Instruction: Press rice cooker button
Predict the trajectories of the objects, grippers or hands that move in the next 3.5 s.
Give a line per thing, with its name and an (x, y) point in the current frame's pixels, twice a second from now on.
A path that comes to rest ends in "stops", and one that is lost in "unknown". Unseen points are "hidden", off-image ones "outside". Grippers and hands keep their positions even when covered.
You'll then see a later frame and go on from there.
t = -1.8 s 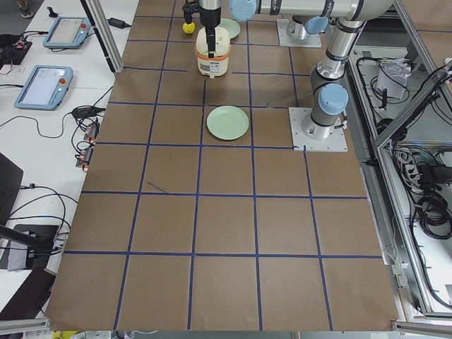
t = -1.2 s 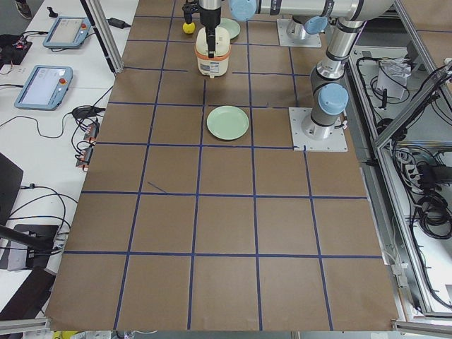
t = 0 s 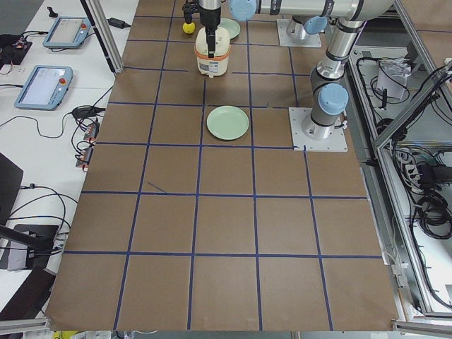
white rice cooker lid: (213, 41) (212, 35) stops

